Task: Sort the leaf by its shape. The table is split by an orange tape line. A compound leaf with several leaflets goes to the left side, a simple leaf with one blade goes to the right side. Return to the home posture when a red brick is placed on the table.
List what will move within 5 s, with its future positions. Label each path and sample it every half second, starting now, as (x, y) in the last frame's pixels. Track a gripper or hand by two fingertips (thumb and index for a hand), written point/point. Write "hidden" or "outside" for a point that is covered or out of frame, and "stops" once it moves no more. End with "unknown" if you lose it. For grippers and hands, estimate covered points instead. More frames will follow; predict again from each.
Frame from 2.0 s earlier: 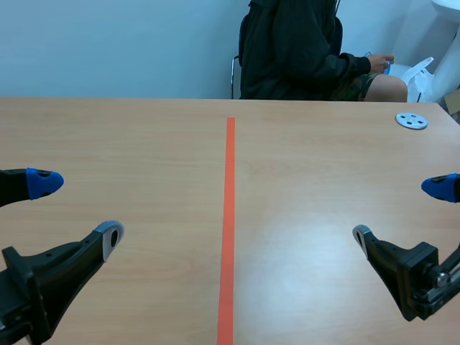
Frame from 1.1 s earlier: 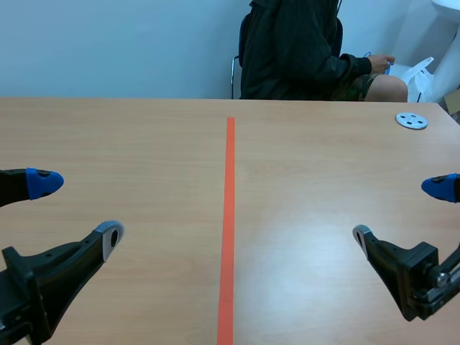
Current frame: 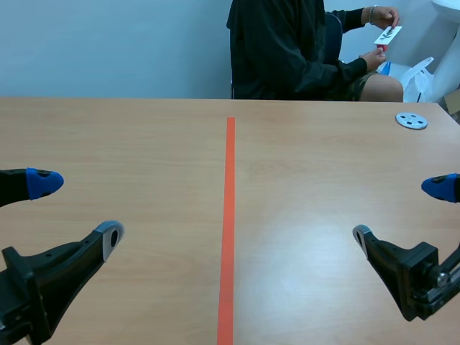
white card with compound leaf on green brick: hidden hidden hidden hidden (357, 49) (339, 35) (302, 96) (262, 176) (229, 241) stops
hand on the left: (382, 49)/(385, 55) (383, 49)/(388, 55) (386, 50)/(390, 56) (386, 50)/(390, 57) (377, 49)/(383, 55) (335, 42)/(345, 45) (300, 96)/(300, 100) (267, 166)/(252, 171) (240, 222)/(213, 227) outside outside
hand on the right: (388, 25)/(394, 27) outside outside outside (352, 48)/(358, 46) (345, 24)/(349, 27) (352, 25)/(356, 31) (362, 32)/(366, 40) (371, 37)/(374, 47) outside outside
robot's right gripper: (362, 228)/(427, 188) (362, 228)/(427, 188) (362, 228)/(427, 188) (362, 228)/(427, 188) (362, 228)/(427, 188) (362, 228)/(427, 188) (362, 228)/(427, 187) (362, 228)/(427, 187) (362, 228)/(427, 187) (362, 228)/(427, 187) (356, 213)/(417, 172)

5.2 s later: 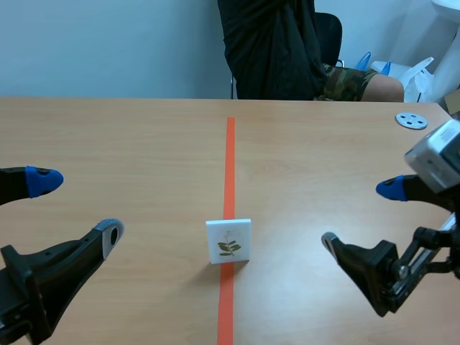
white card with compound leaf on green brick: (229, 241) (229, 241) (229, 241) (229, 241) (227, 242) (228, 234) (243, 199) (348, 148) (404, 141) (420, 164) (427, 183)
hand on the right: outside outside outside outside (344, 65)/(351, 82) (343, 65)/(351, 82) (343, 65)/(351, 82) (343, 64)/(351, 81) (354, 61)/(363, 72) (372, 60)/(383, 63) outside
robot's right gripper: (327, 237)/(378, 193) (282, 257)/(319, 215) (219, 258)/(255, 212) (202, 282)/(235, 231) (212, 268)/(228, 243) (226, 259)/(231, 251) (246, 211)/(248, 208) (352, 157)/(355, 155) (407, 142)/(410, 142) (419, 178)/(422, 179) (425, 189)/(431, 189)

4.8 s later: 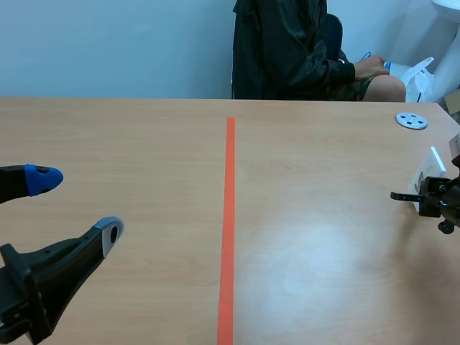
white card with compound leaf on green brick: (428, 180) (425, 188) (424, 191) (424, 191) (424, 191) hidden (424, 191) stops
white card with three-lobed leaf: hidden hidden (363, 23) (347, 25) (338, 24) (339, 26) (338, 27) (323, 27) (237, 196) (229, 231) (229, 231)
hand on the left: (382, 58)/(390, 72) (382, 58)/(390, 72) (374, 44)/(384, 53) (346, 35)/(355, 36) (331, 34)/(340, 31) (330, 35)/(341, 31) (328, 37)/(341, 33) (313, 34)/(330, 37) (239, 180)/(219, 198) (241, 214)/(213, 218) (341, 52)/(349, 63)
hand on the right: outside outside (367, 11)/(373, 11) (351, 9)/(354, 14) (345, 8)/(350, 17) (344, 15)/(349, 26) (341, 19)/(345, 32) (338, 23)/(340, 40) (344, 33)/(342, 52) (351, 42)/(347, 60) outside
robot's left gripper: (61, 182)/(114, 218) (61, 182)/(114, 218) (61, 182)/(114, 218) (61, 182)/(114, 218) (61, 182)/(114, 218) (61, 182)/(114, 218) (61, 182)/(114, 218) (61, 183)/(114, 219) (61, 183)/(114, 219) (63, 183)/(115, 221) (65, 193)/(116, 231)
robot's right gripper: (425, 186)/(429, 186) (413, 186)/(444, 190) (416, 143)/outside (353, 127)/(413, 107) (280, 164)/(334, 132) (264, 236)/(325, 192) (302, 213)/(372, 174) stops

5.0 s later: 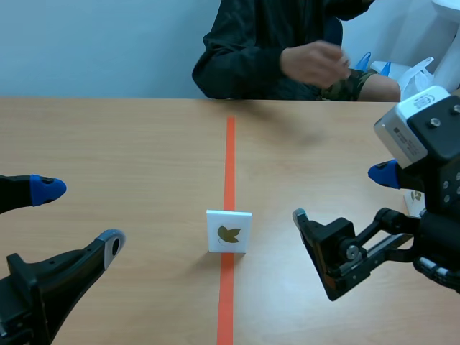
white card with three-lobed leaf: (229, 231) (229, 231) (229, 231) (229, 231) (229, 231) (229, 231) (229, 232) (205, 196) (134, 123) (56, 138) (39, 165)
hand on the left: (341, 52)/(349, 63) (347, 52)/(350, 61) (349, 52)/(352, 58) (350, 51)/(353, 56) (350, 50)/(353, 56) (350, 50)/(353, 56) (350, 50)/(353, 56) (350, 50)/(353, 56) (350, 50)/(353, 56) (352, 49)/(355, 54) (356, 51)/(359, 55)
robot's left gripper: (65, 193)/(116, 231) (79, 193)/(126, 235) (127, 213)/(166, 250) (172, 224)/(206, 261) (213, 222)/(247, 257) (220, 218)/(249, 246) (230, 230)/(234, 235) (244, 215)/(245, 215) (133, 114)/(133, 114) (55, 148)/(56, 148) (36, 162)/(36, 162)
robot's right gripper: (301, 213)/(372, 175) (301, 213)/(372, 176) (302, 214)/(373, 176) (309, 209)/(381, 173) (310, 209)/(381, 172) (310, 209)/(381, 172) (310, 209)/(381, 172) (310, 210)/(381, 173) (329, 197)/(402, 161) stops

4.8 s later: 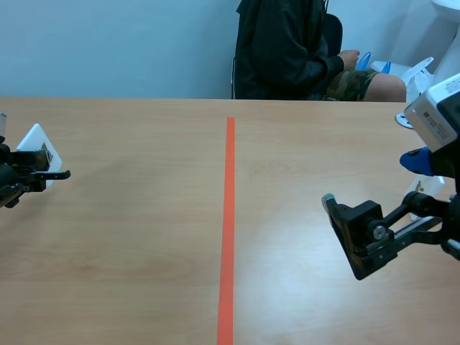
white card with three-lobed leaf: (39, 157) (40, 177) (43, 180) (47, 183) stops
tall white card with narrow leaf: hidden hidden hidden (380, 57) (365, 25) (351, 12) (347, 4) (310, 41) (254, 148) (225, 224) (224, 234)
hand on the left: (356, 50)/(359, 55) (356, 51)/(359, 55) (359, 49)/(364, 54) (362, 47)/(369, 53) (359, 39)/(365, 40) (341, 29)/(349, 29) (339, 18)/(350, 14) (305, 60)/(316, 69) (261, 151)/(249, 171) (245, 223)/(210, 238) (294, 113)/(287, 123)
hand on the right: outside outside outside (374, 50)/(381, 47) (370, 15)/(377, 14) (363, 4)/(372, 4) (374, 2)/(383, 4) (371, 7)/(377, 4) (371, 16)/(381, 12) (377, 15)/(388, 13) (371, 10)/(382, 19)
robot's left gripper: (43, 155)/(43, 155) (43, 174)/(44, 174) (42, 176)/(57, 175) (1, 142)/(56, 148) (71, 139)/(124, 168) (97, 199)/(152, 229) (98, 207)/(153, 237) (97, 207)/(153, 237) (97, 207)/(153, 237) (97, 207)/(152, 237) (112, 208)/(162, 247)
robot's right gripper: (330, 198)/(403, 162) (330, 198)/(404, 162) (330, 199)/(404, 163) (330, 197)/(403, 162) (330, 198)/(403, 162) (330, 199)/(403, 164) (329, 200)/(402, 166) (321, 213)/(390, 175) stops

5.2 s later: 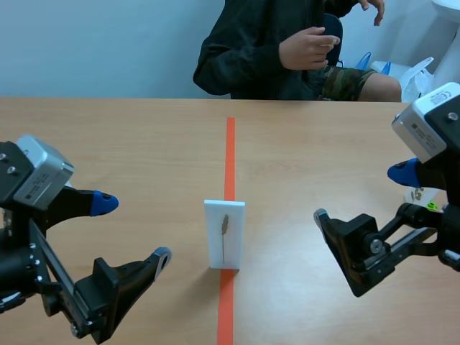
tall white card with narrow leaf: (224, 234) (224, 234) (224, 234) (224, 234) (224, 235) (209, 232) (131, 203) (64, 182) (39, 187) (35, 192) (35, 197)
white card on yellow brick: hidden hidden hidden hidden hidden hidden hidden (356, 17) (337, 18) stops
hand on the left: (324, 29)/(339, 40) (361, 55)/(364, 67) (362, 55)/(364, 68) (362, 55)/(364, 68) (362, 55)/(364, 68) (361, 54)/(364, 65) (361, 49)/(366, 55) (356, 43)/(363, 44) (330, 33)/(341, 31) (325, 33)/(336, 30) (325, 34)/(336, 32)
hand on the right: (365, 8)/(377, 24) (345, 52)/(351, 55) outside outside outside outside outside (364, 5)/(371, 6) (348, 3)/(352, 7) (344, 4)/(348, 8) (343, 5)/(348, 10)
robot's left gripper: (120, 209)/(167, 250) (175, 224)/(216, 263) (205, 229)/(244, 265) (212, 231)/(251, 269) (223, 237)/(240, 252) (231, 241)/(232, 241) (206, 155)/(207, 156) (63, 175)/(64, 175) (49, 190)/(49, 190) (40, 197)/(41, 197) (24, 197)/(44, 195)

